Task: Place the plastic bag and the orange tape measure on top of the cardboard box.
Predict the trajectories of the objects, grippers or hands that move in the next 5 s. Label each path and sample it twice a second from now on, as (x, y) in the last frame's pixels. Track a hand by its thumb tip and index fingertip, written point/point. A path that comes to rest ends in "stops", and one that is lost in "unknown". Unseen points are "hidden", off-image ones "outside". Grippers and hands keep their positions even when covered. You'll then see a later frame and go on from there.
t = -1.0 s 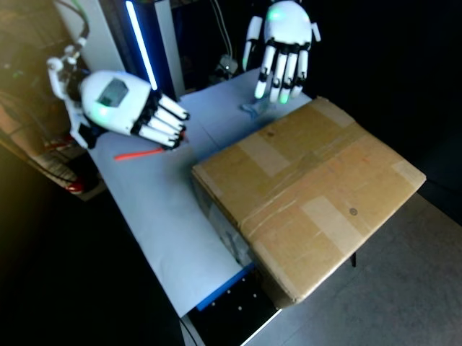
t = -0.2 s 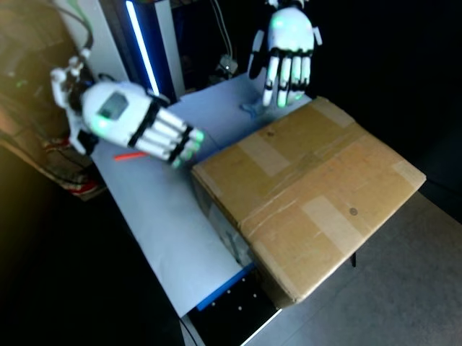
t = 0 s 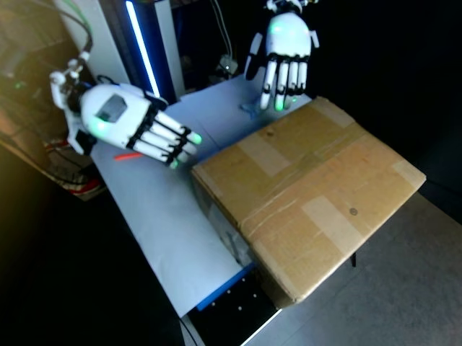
orange tape measure: (173, 135) (173, 135) (176, 134) (179, 136) (180, 138) (184, 131) (188, 117) (200, 100) (211, 94) (239, 108) (267, 129)
pale plastic bag: (258, 107) (258, 107) (259, 108) (260, 107) (262, 105) (268, 95) (276, 78) (289, 62) (304, 57) (325, 69) (330, 99)
left robot hand: (165, 105)/(199, 140) (166, 114)/(195, 153) (171, 125)/(199, 156) (177, 132)/(202, 153) (181, 136)/(201, 150) (186, 129)/(202, 141) (189, 116)/(205, 127) (202, 98)/(219, 111) (214, 91)/(235, 105) (247, 101)/(269, 120) (276, 118)/(296, 140)
right robot hand: (248, 79)/(263, 108) (247, 86)/(263, 118) (247, 94)/(264, 123) (253, 96)/(267, 122) (262, 95)/(271, 120) (268, 86)/(275, 108) (272, 71)/(279, 89) (286, 51)/(292, 73) (302, 43)/(310, 67) (322, 53)/(335, 81) (325, 82)/(335, 115)

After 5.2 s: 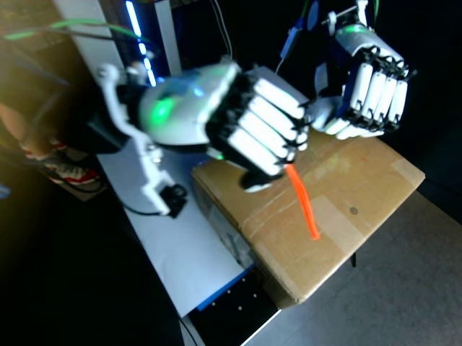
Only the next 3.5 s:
orange tape measure: (274, 136) (280, 155) (290, 166) (300, 177) (306, 183) stops
pale plastic bag: (326, 114) (329, 126) (325, 133) (321, 141) (319, 145) stops
left robot hand: (283, 124)/(302, 146) (287, 141)/(305, 162) (286, 126)/(313, 145) (286, 110)/(322, 128) (264, 95)/(304, 90) (211, 81)/(245, 20) (157, 69)/(134, 48) (154, 7)/(173, 0)
right robot hand: (321, 96)/(328, 130) (323, 108)/(330, 144) (319, 98)/(339, 142) (314, 87)/(348, 140) (318, 69)/(380, 103) (334, 38)/(447, 14) (356, 5)/(461, 0) outside

